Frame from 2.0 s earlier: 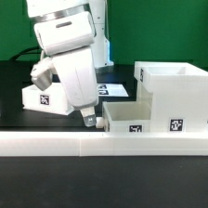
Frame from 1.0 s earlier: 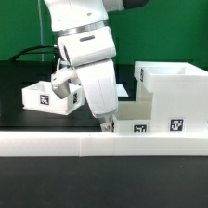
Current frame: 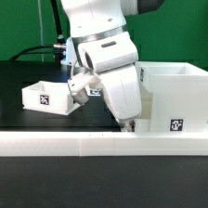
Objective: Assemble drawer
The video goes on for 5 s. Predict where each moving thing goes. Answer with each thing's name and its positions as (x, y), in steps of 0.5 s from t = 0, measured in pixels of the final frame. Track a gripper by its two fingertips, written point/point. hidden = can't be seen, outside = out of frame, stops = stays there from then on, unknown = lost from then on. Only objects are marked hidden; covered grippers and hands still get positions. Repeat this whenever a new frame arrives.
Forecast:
white drawer with knob: (153, 119) (162, 119) stops
gripper: (126, 132)/(116, 119) (133, 133)/(123, 120) (123, 133)/(114, 120) (86, 119)/(84, 108) (72, 94)/(73, 87) (68, 96)/(77, 88) (49, 87)/(72, 81) (46, 86)/(76, 81) (57, 78)/(90, 76) (60, 79)/(91, 76) (61, 87)/(89, 85)

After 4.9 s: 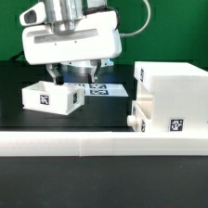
white drawer with knob: (53, 98) (53, 98) (56, 98) (58, 98) (68, 93) (70, 87) (71, 85) (75, 87) (84, 89) (98, 93) (107, 96)
gripper: (62, 83)/(90, 82) (63, 100)/(90, 99) (73, 103)/(91, 103) (81, 102)/(83, 102) (95, 96)/(97, 95) (96, 80)/(98, 80) (92, 82)/(94, 82) (90, 83)/(92, 83) (92, 86)/(93, 86) (91, 88)/(91, 87) (96, 93)/(95, 92)

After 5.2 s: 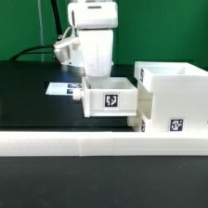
white drawer with knob: (109, 97) (112, 97) (114, 97) (116, 97) (118, 97) (120, 98) (124, 98) (127, 98) (131, 99) stops
gripper: (95, 93)/(95, 93) (99, 93)/(99, 92) (100, 93)/(100, 92) (103, 92)/(103, 92) (107, 92)/(107, 91) (107, 93)/(107, 92) (107, 93)/(107, 92) (113, 94)/(112, 93) (114, 94)/(114, 93) (116, 94)/(112, 85) (106, 78)/(102, 68)

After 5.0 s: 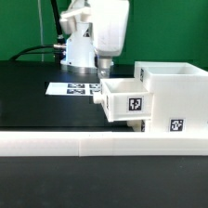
white drawer with knob: (131, 99) (131, 99) (131, 99) (131, 99) (131, 99) (132, 99) (141, 99) (150, 98) (154, 98) (158, 99) (158, 99)
gripper: (106, 78)/(102, 68) (93, 77)/(89, 67) (71, 92)/(68, 79) (87, 110)/(82, 94) (95, 110)/(91, 97) (101, 106)/(98, 96) (105, 109)/(101, 99) (119, 109)/(111, 99) (126, 110)/(118, 99) (128, 110)/(119, 99) (128, 115)/(119, 104)

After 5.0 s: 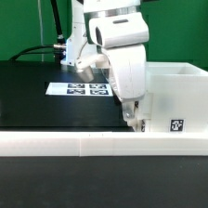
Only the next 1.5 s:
white drawer with knob: (158, 99) (164, 99) stops
gripper: (128, 115)/(119, 104) (132, 120)/(124, 109) (112, 122)/(102, 111) (91, 122)/(83, 110)

